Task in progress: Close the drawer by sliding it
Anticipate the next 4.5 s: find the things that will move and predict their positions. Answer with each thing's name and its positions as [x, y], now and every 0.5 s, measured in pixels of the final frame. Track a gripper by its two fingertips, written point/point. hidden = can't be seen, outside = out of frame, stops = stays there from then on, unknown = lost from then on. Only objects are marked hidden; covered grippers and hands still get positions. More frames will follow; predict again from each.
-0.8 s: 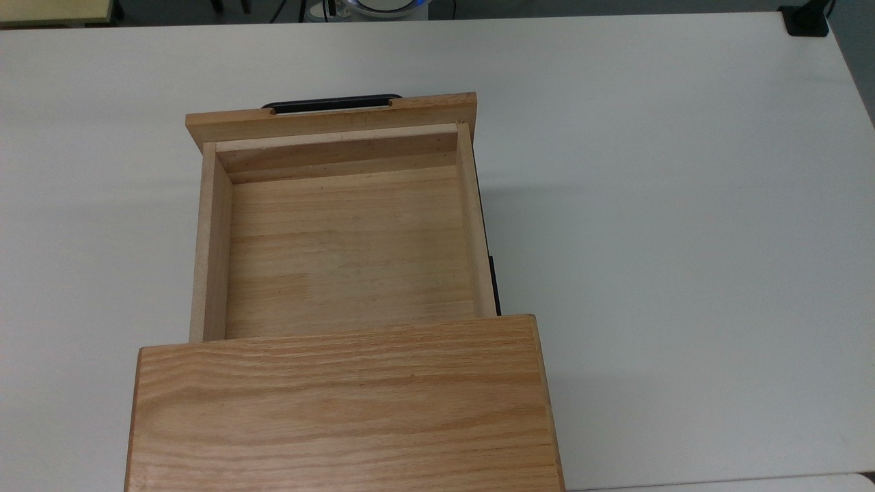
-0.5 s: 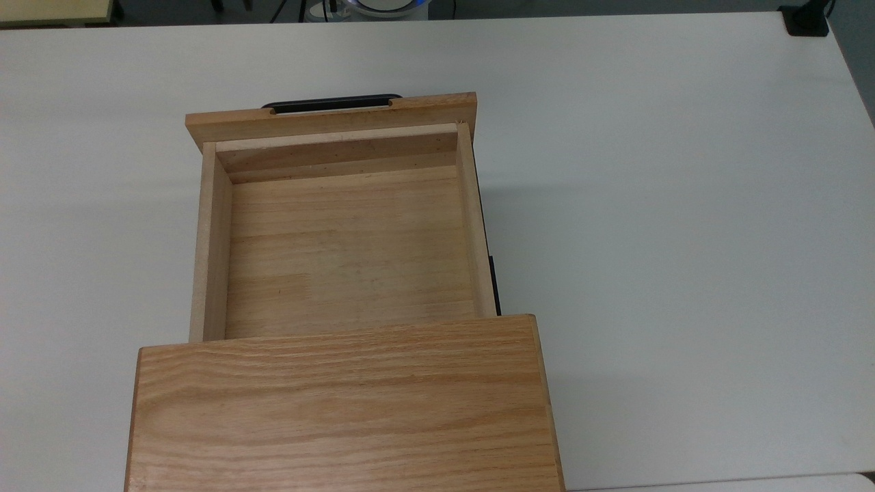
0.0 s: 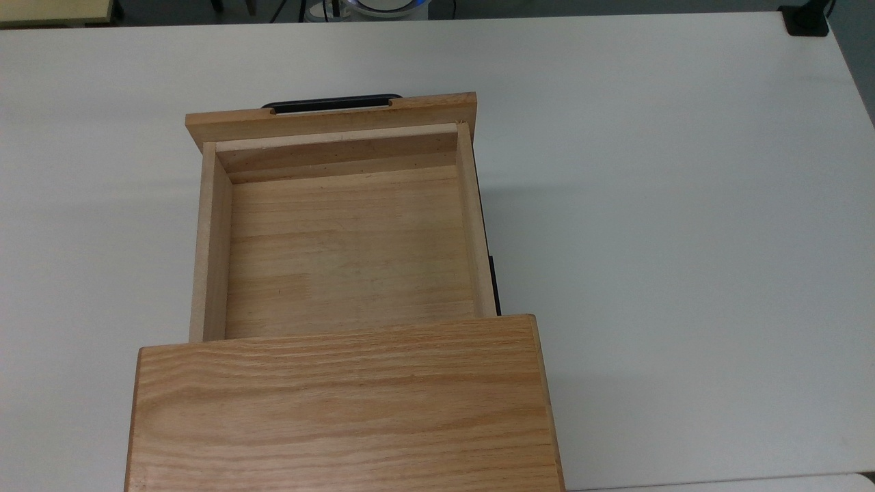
wooden drawer with black handle: [344, 235] [344, 235] [344, 235] [344, 236] [345, 260] [347, 326] [351, 403] [353, 457] [354, 466] [354, 466]
gripper: [260, 12]/[335, 13] [289, 25]/[318, 25] [323, 47]/[331, 46] [341, 77]/[345, 76] [349, 121]/[353, 120] [344, 192]/[348, 192] [367, 279]/[371, 279] [376, 339]/[379, 340] [378, 347]/[381, 347] [358, 261]/[381, 264]

